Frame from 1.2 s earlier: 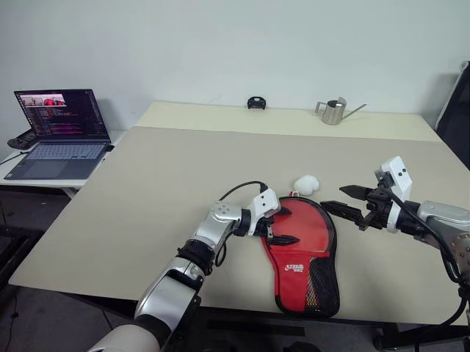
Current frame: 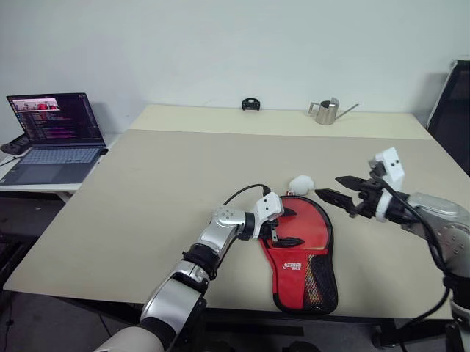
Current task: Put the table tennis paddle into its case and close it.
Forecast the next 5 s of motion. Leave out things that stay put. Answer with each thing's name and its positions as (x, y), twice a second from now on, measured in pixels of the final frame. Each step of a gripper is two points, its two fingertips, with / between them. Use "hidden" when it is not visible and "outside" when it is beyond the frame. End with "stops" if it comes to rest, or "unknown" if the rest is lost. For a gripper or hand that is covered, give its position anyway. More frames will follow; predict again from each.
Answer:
white plush zipper charm: (301, 185) (301, 185) (301, 185) (302, 185) (321, 185) (345, 209) (358, 246) (354, 296) (348, 334) hidden hidden
left gripper: (297, 213)/(305, 241) (297, 213)/(306, 241) (297, 213)/(306, 241) (297, 213)/(306, 241) (300, 213)/(309, 241) (303, 213)/(312, 242) (306, 214)/(314, 242) (306, 215)/(314, 243) (306, 216)/(314, 244) (307, 216)/(315, 244) (295, 210)/(304, 238)
right gripper: (335, 179)/(314, 191) (310, 167)/(289, 176) (304, 171)/(286, 178) (302, 177)/(290, 183) (319, 177)/(310, 180) (341, 201)/(332, 205) (352, 239)/(344, 246) (348, 287)/(340, 301) (340, 324)/(331, 344) (324, 298)/(319, 333) (318, 259)/(312, 298)

